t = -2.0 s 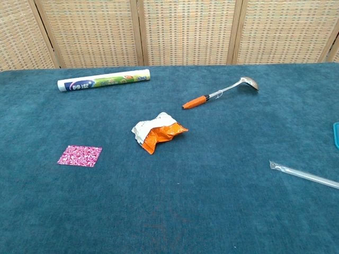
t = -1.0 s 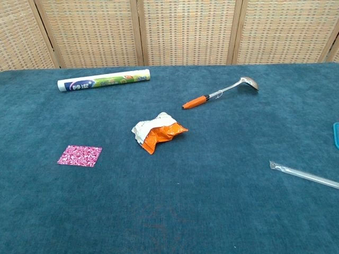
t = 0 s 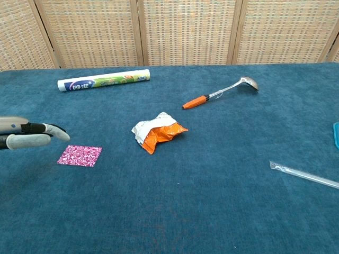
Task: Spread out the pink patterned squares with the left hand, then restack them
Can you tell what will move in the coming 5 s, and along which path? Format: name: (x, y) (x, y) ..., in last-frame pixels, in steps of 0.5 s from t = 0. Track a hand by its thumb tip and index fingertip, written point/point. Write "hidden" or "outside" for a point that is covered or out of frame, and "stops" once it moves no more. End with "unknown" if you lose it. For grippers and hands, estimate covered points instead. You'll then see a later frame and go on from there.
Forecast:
pink patterned card: (80, 156) (80, 156) (80, 151) (79, 143) (79, 143) (79, 143) (77, 140) (68, 135) stops
pink patterned card: (80, 156) (80, 156) (80, 153) (80, 152) (80, 152) (80, 152) (79, 152) (76, 150) stops
left robot hand: (49, 139)/(68, 139) (79, 160)/(94, 157) (88, 158)/(97, 157) (91, 147)/(96, 147) (95, 137)/(97, 138) (92, 146)/(97, 147) (91, 146)/(95, 145) (84, 141)/(86, 140) (68, 137)/(70, 137) (69, 136)/(75, 137) (73, 156)/(83, 152)

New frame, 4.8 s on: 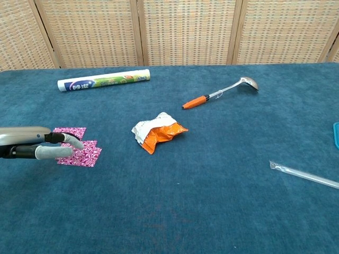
pink patterned card: (76, 150) (76, 150) (67, 154) (57, 158) (46, 161) (46, 161) (39, 162) (27, 164) (22, 165) stops
pink patterned card: (80, 156) (80, 156) (75, 160) (70, 163) (67, 165) stops
left robot hand: (72, 152)/(83, 148) (75, 163)/(84, 159) (63, 172)/(74, 164) (50, 180)/(64, 170) (35, 180)/(51, 170) (35, 173)/(49, 164) (28, 175)/(40, 166) (14, 176)/(27, 168) (4, 174)/(26, 146) (5, 167)/(38, 123) (20, 162)/(57, 126)

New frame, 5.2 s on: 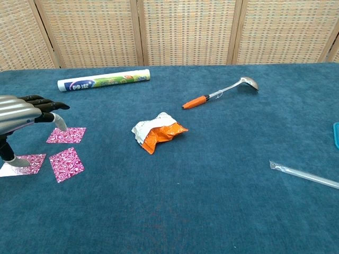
pink patterned card: (67, 165) (67, 165) (67, 165) (68, 164) (71, 162) (74, 159) stops
left robot hand: (29, 164)/(65, 130) (43, 171)/(76, 138) (53, 173)/(84, 141) (56, 176)/(87, 143) (61, 174)/(91, 142) (69, 172)/(95, 141) (69, 174)/(92, 146) (69, 171)/(91, 146) (70, 171)/(90, 148) stops

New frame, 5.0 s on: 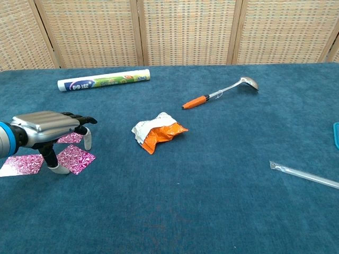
pink patterned card: (75, 159) (75, 159) (74, 160) (69, 151) (60, 137) (66, 132) (68, 134) stops
left robot hand: (68, 172)/(88, 149) (69, 172)/(86, 151) (69, 173)/(86, 151) (65, 162)/(82, 142) (59, 148)/(74, 129) (63, 141)/(74, 123) (66, 142)/(77, 124) (58, 141)/(72, 121) (31, 151)/(49, 128) (11, 166)/(30, 142) (12, 174)/(30, 150)

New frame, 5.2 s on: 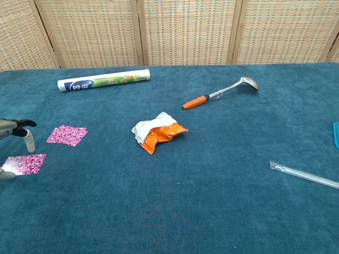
pink patterned card: (22, 165) (22, 165) (22, 165) (23, 165) (26, 164) (32, 151) (47, 133) (63, 133) (66, 134) stops
left robot hand: (15, 176)/(32, 151) (17, 176)/(34, 153) (18, 177)/(35, 153) (19, 178)/(35, 154) (21, 176)/(37, 153) (27, 162)/(43, 141) (41, 142)/(55, 123) (56, 139)/(73, 111) (47, 137)/(66, 99) outside outside

